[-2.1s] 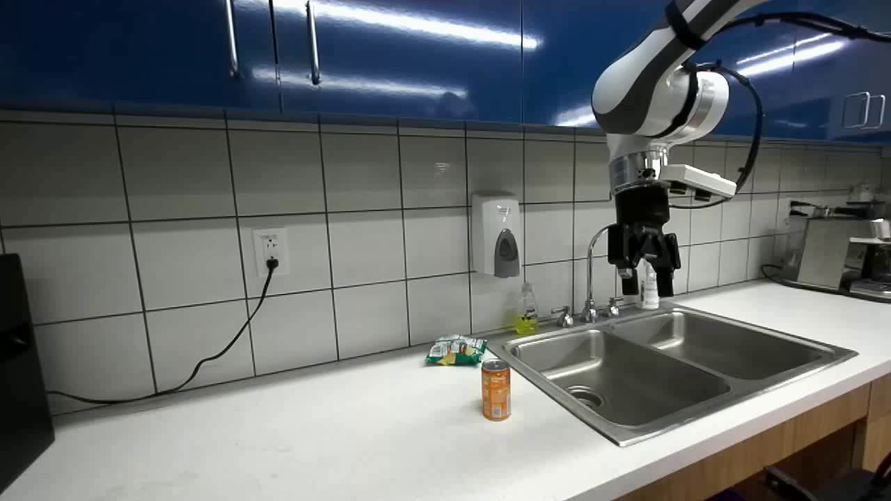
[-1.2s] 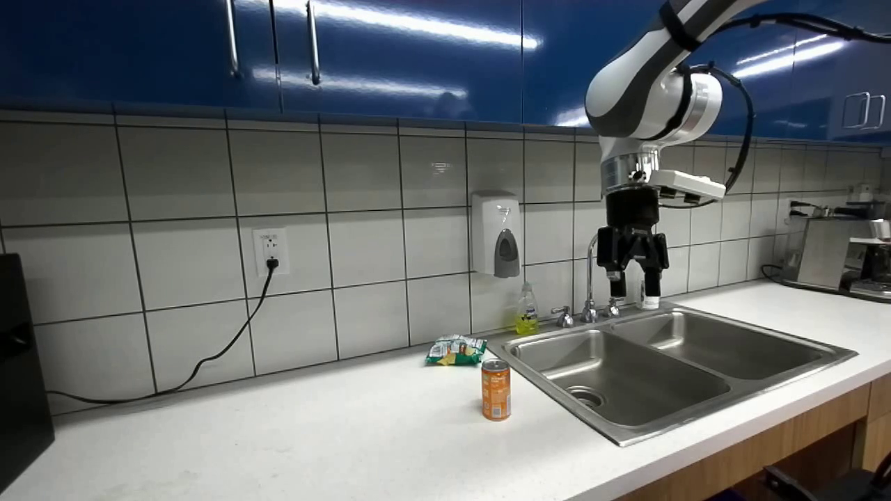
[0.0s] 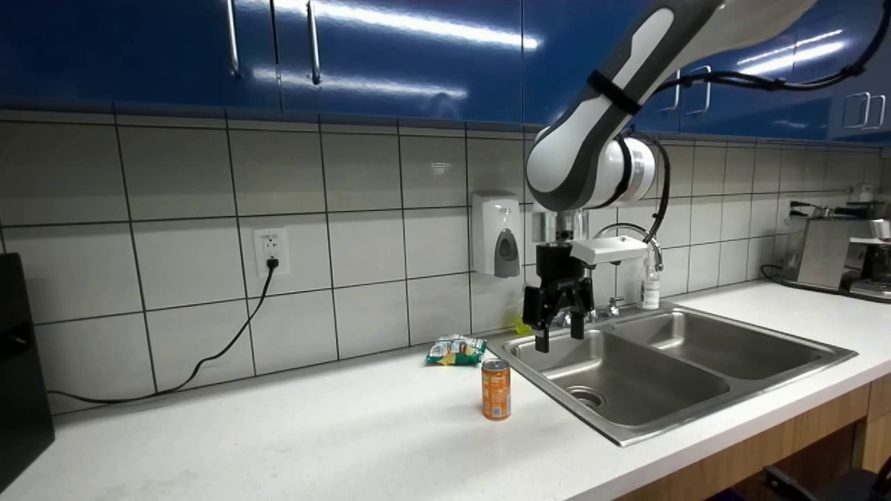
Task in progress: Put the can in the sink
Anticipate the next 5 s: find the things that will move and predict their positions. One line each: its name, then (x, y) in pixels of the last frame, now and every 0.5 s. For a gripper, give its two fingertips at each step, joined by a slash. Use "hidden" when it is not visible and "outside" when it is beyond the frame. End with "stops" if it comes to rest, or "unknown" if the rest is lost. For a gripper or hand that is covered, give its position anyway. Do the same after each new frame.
orange soda can: (496, 390) (496, 390) (496, 390) (496, 390) (496, 390) (496, 390) (496, 390) (498, 390) (498, 390) (496, 374) (504, 363)
gripper: (574, 337)/(545, 350) (553, 358)/(525, 371) (540, 371)/(512, 384) (529, 375)/(501, 388) (519, 375)/(490, 387) (513, 375)/(485, 387) (511, 372)/(483, 384) (509, 378)/(490, 387) (510, 378)/(491, 386) (508, 364)/(488, 371) (516, 355)/(496, 361)

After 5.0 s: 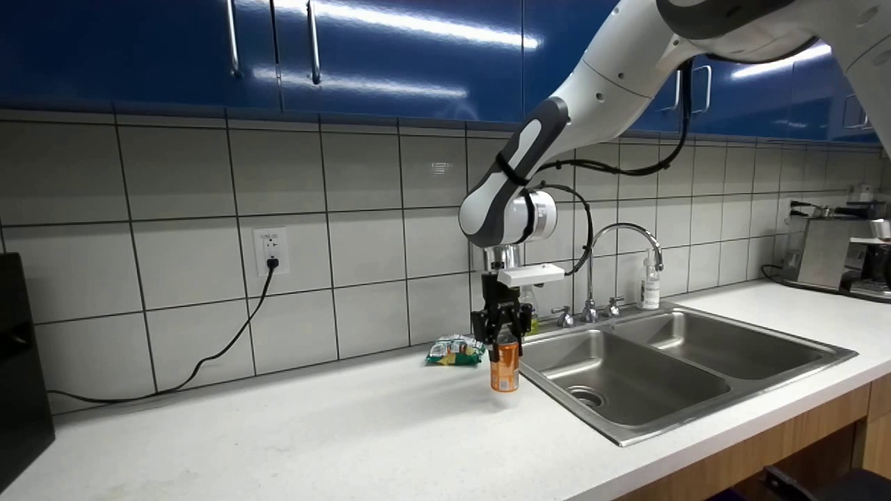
orange soda can: (504, 363) (544, 353) (585, 346) (612, 353) (624, 379) (628, 398) (625, 402) stops
gripper: (516, 355)/(496, 361) (555, 346)/(535, 351) (599, 340)/(576, 343) (627, 345)/(602, 347) (638, 374)/(613, 375) (640, 394)/(616, 395) (638, 400)/(614, 401) (637, 401)/(613, 403) (637, 402)/(614, 404) (638, 401)/(614, 403) (641, 389)/(606, 391)

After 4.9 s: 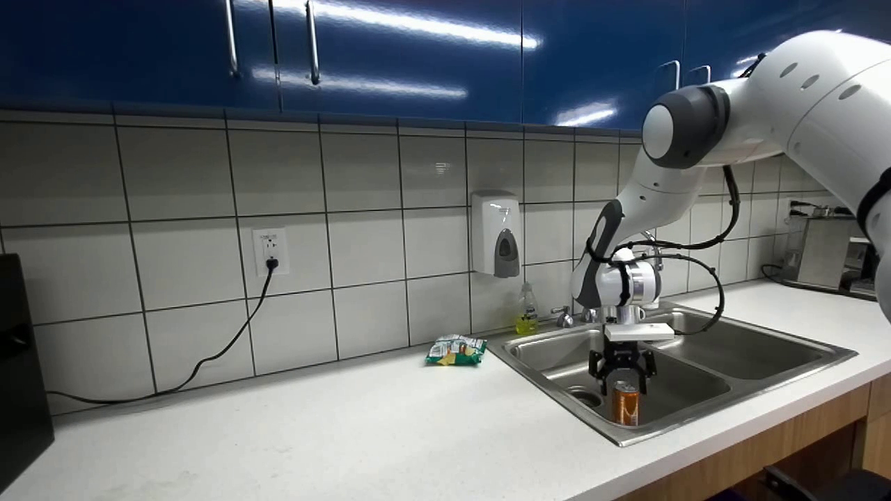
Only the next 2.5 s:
gripper: (642, 393)/(607, 395) (635, 369)/(601, 371) (630, 353)/(597, 356) (623, 357)/(589, 361) (641, 371)/(604, 375) (667, 375)/(627, 379)

